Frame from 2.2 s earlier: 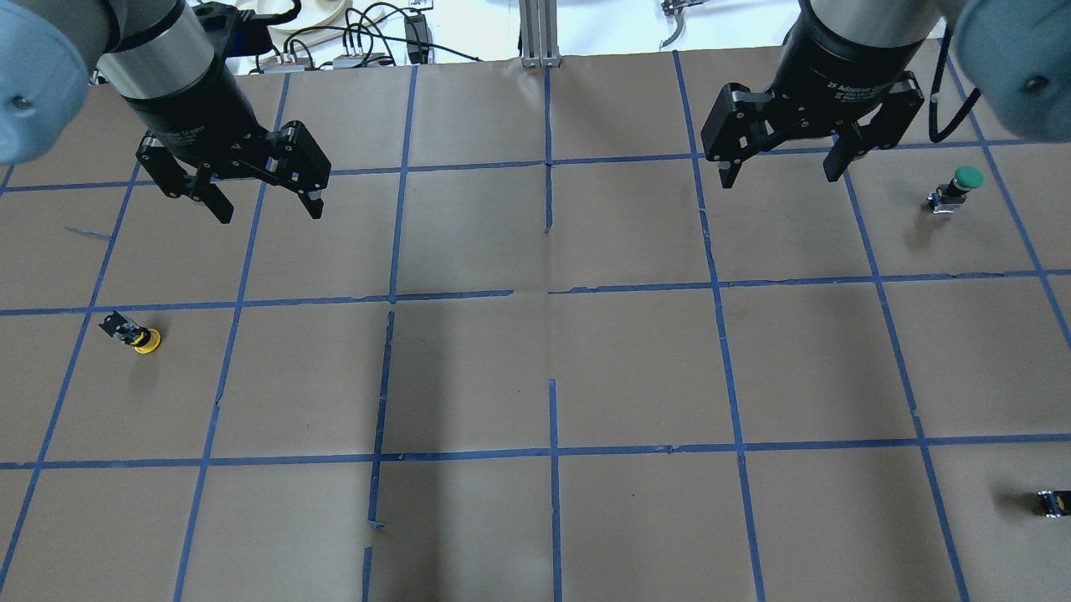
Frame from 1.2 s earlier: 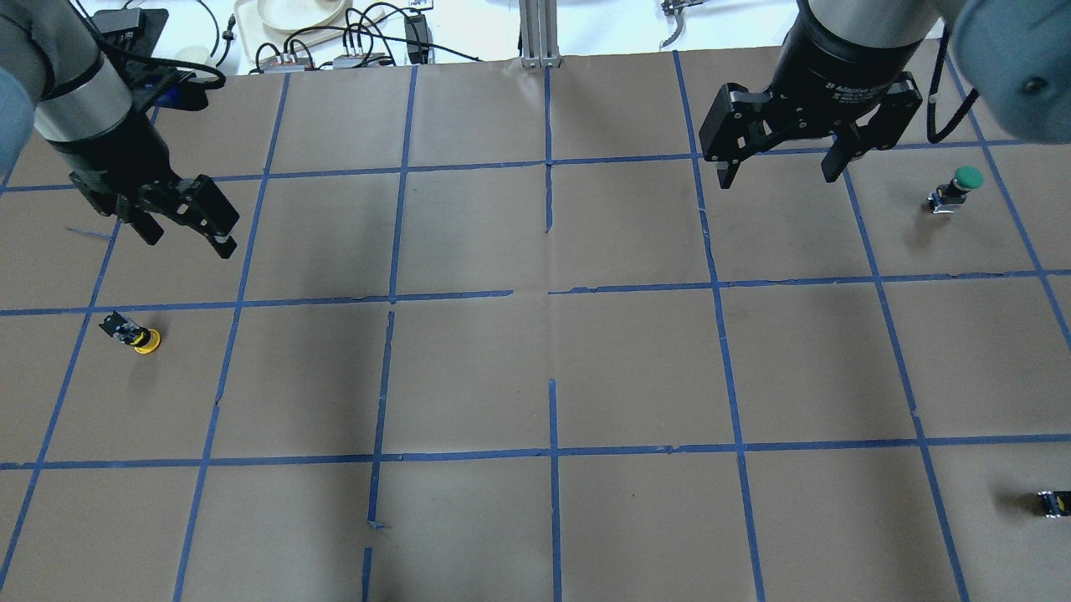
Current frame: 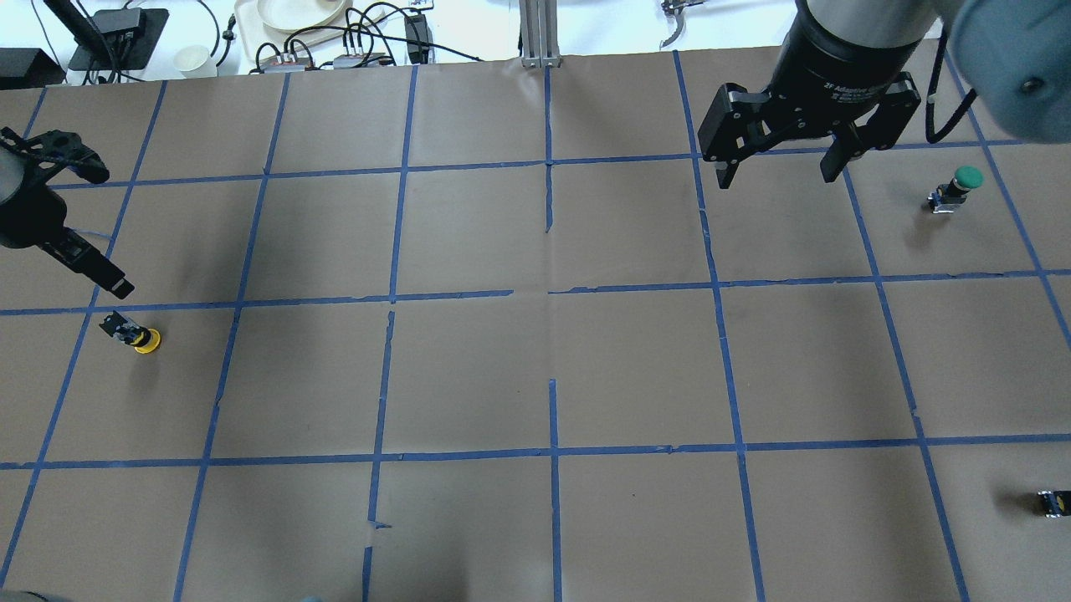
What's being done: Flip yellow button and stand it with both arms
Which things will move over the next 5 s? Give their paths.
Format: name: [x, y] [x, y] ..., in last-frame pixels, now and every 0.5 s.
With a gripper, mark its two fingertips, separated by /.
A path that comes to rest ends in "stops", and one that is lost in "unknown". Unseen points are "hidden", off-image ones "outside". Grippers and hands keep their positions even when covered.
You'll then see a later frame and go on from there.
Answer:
yellow push button: [131, 333] [131, 333] [131, 333] [131, 332] [146, 323] [216, 306] [318, 289] [404, 257] [474, 212] [536, 171] [575, 143]
robot's left gripper: [74, 293]/[108, 322] [91, 316]/[126, 340] [100, 321]/[135, 341] [110, 322]/[131, 335] [123, 306]/[140, 316] [179, 304]/[195, 311] [297, 292]/[309, 293] [390, 265]/[395, 254] [478, 223]/[477, 200] [527, 190]/[522, 161] [566, 165]/[558, 132]
robot's right gripper: [727, 179]/[823, 175] [728, 178]/[824, 173] [729, 179]/[825, 174] [727, 183]/[823, 178] [725, 185]/[820, 181] [728, 186]/[823, 182] [742, 177]/[839, 175] [785, 132]/[869, 165] [761, 76]/[805, 162] [723, 18]/[735, 133] [689, 91]/[702, 201]

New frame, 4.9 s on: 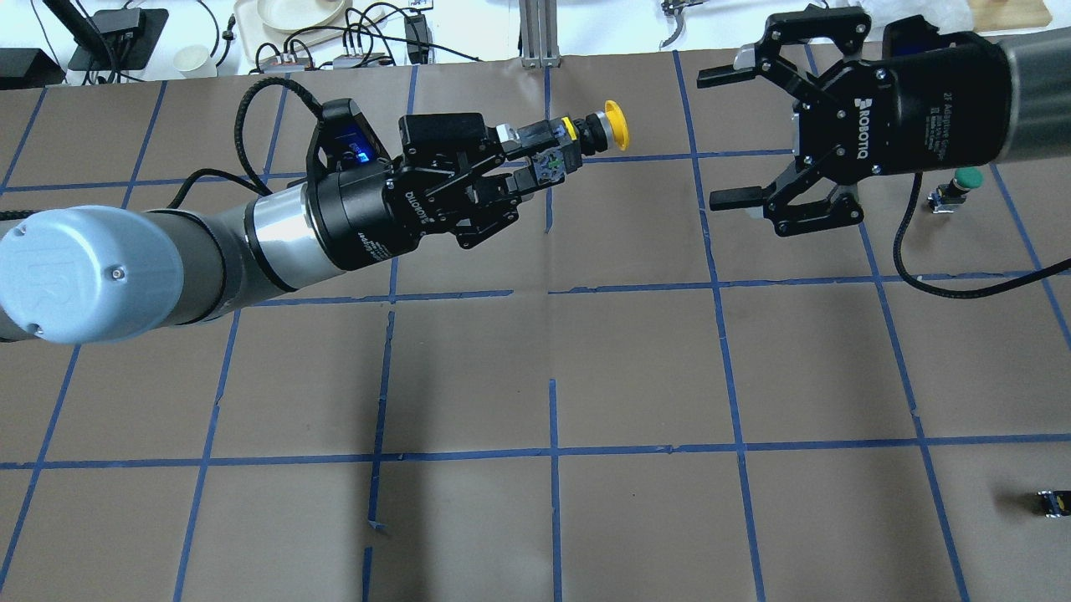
yellow push button: [574, 144] [580, 141] [584, 142] [591, 152] [594, 154] [598, 151] [680, 193] [830, 270] [963, 309] [1062, 315] [1044, 324]
robot's left gripper: [563, 167]/[555, 135] [568, 163]/[560, 130] [573, 169]/[565, 134] [579, 180]/[571, 144] [580, 181]/[572, 145] [581, 202]/[571, 151] [551, 236]/[538, 152] [427, 281]/[433, 210] [306, 304]/[345, 258] [221, 277]/[282, 264] [219, 230]/[295, 231]
robot's right gripper: [695, 81]/[707, 192] [680, 81]/[690, 192] [643, 56]/[657, 168] [595, 77]/[617, 183] [588, 109]/[600, 161] [589, 115]/[599, 157] [641, 142]/[655, 175] [806, 235]/[834, 254] [985, 290]/[1022, 304] outside [1048, 301]/outside

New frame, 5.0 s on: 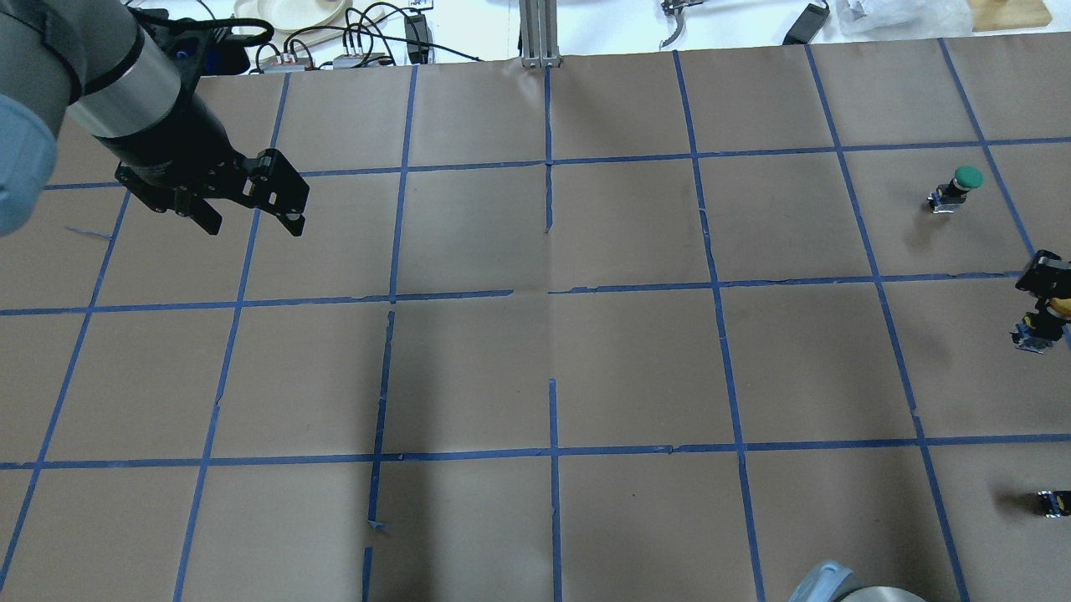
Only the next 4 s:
yellow push button: [1043, 324] [1035, 324] [1026, 323] [1019, 328] stops
robot's left gripper: [221, 228]/[297, 229] [249, 217]/[327, 209] [265, 211]/[343, 200] [263, 199]/[344, 184] [262, 194]/[344, 178] stops
robot's right gripper: [1046, 302]/outside [1036, 303]/[1064, 314] [1026, 302]/[1053, 312] [1017, 308]/[1044, 319] [1006, 309]/[1053, 327] [1019, 285]/outside [1033, 220]/outside [946, 171]/[1044, 183] [820, 201]/[918, 194]

